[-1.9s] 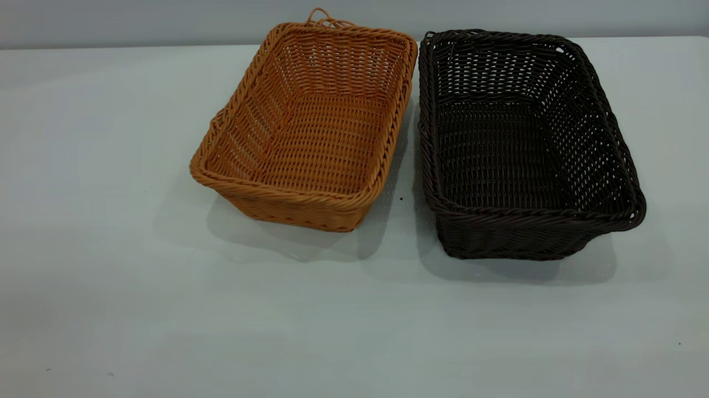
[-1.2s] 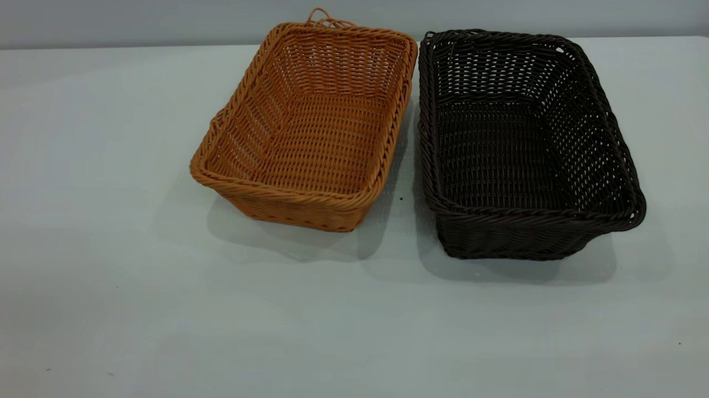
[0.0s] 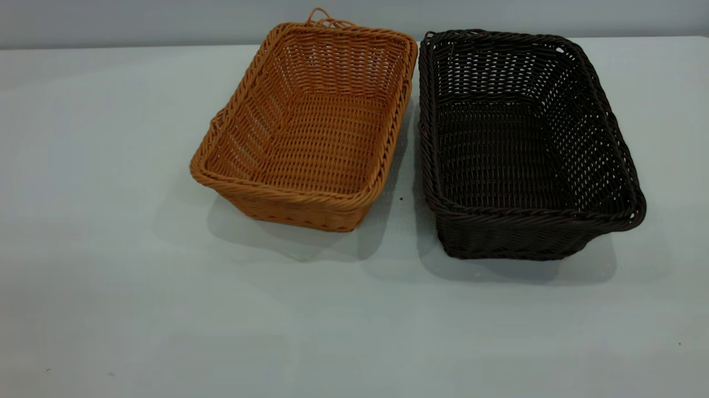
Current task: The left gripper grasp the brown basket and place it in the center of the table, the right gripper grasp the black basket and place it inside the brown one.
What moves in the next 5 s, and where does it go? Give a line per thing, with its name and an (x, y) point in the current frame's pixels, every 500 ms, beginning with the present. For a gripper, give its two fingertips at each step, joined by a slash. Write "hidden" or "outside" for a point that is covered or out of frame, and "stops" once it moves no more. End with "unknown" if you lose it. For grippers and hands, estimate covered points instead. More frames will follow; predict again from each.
brown wicker basket: (309, 127) (309, 127) (309, 127) (309, 127) (309, 127) (311, 123) (246, 39) (237, 30) (236, 31) (232, 45) (233, 80)
black wicker basket: (523, 145) (523, 145) (523, 145) (523, 145) (523, 145) (523, 145) (523, 145) (523, 145) (521, 143) (548, 119) (608, 67)
robot's left gripper: outside outside outside (169, 33)/(211, 39) (233, 93)/(268, 99) (257, 114)/(264, 115) outside outside outside outside (197, 22)/(203, 24)
robot's right gripper: outside outside outside outside outside outside (518, 93)/(569, 143) (490, 182)/(525, 227) (499, 214)/(532, 256) (550, 211)/(563, 225) outside

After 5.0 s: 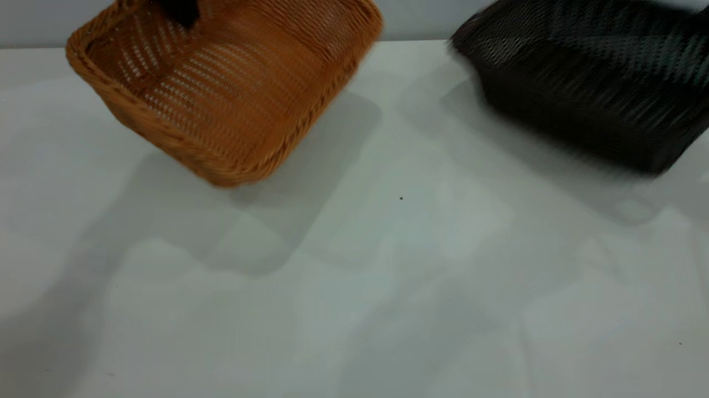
brown wicker basket: (225, 74) (323, 147) (360, 196) (373, 209) stops
black wicker basket: (604, 71) (658, 18) (648, 28) (636, 38) (563, 63) (466, 95) (387, 121) (374, 152) (376, 163) (377, 165) (373, 172)
robot's left gripper: (190, 17)/(196, 19) (331, 91)/(332, 96) (381, 156)/(380, 162) (386, 125)/(388, 150) (330, 20)/(349, 42) outside outside outside outside outside outside
robot's right gripper: (696, 104)/(701, 109) outside outside outside (705, 51)/outside (567, 99)/(573, 103) (505, 95)/(512, 98) (505, 117)/(512, 120) (500, 133)/(511, 137) (492, 110)/(544, 125) outside

